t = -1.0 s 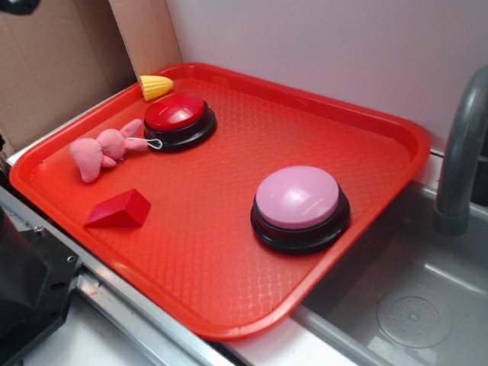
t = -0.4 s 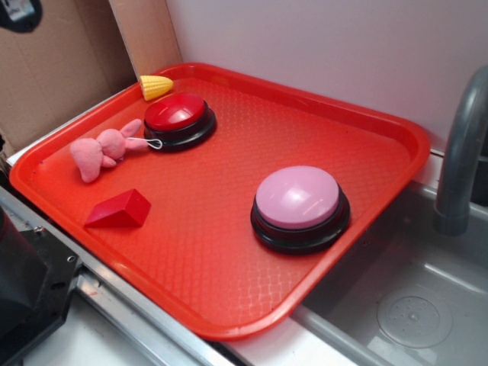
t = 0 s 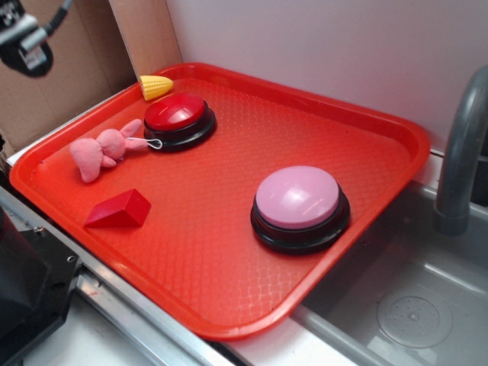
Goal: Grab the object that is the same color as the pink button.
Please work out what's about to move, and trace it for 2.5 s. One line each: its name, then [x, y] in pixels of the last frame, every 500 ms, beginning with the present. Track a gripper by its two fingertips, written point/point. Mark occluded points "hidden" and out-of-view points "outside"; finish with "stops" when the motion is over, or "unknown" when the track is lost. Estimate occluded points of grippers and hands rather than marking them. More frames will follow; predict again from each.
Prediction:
pink plush bunny: [106, 149] [106, 149] [106, 149] [104, 147] [96, 141] [95, 100]
robot's right gripper: [0, 53]/[37, 70] [36, 104]/[68, 123] [71, 129]/[102, 148] [81, 152]/[112, 168] [80, 147]/[106, 159] [98, 103]/[126, 108]

